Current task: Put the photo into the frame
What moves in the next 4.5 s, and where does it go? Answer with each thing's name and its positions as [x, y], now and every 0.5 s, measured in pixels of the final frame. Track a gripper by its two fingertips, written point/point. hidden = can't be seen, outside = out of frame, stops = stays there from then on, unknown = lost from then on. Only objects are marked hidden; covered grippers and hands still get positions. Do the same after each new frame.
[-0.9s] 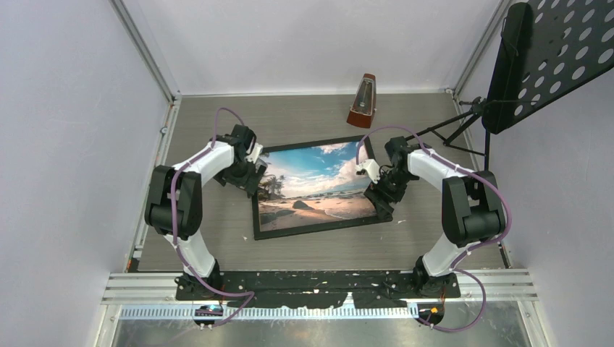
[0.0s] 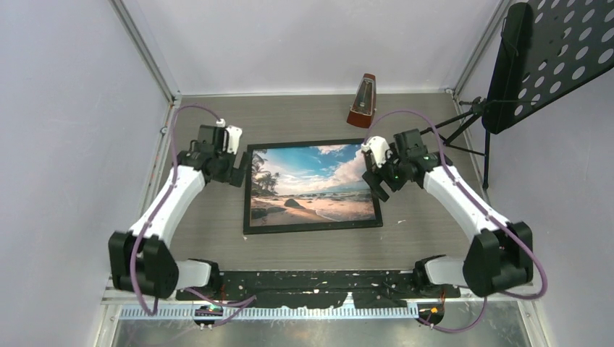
robot's left gripper: [212, 171]/[239, 180] [197, 171]/[228, 180] [195, 176]/[227, 186] [192, 183]/[225, 191] stops
robot's right gripper: [374, 194]/[390, 176] [388, 189]/[412, 171] [394, 193]/[420, 177] stops

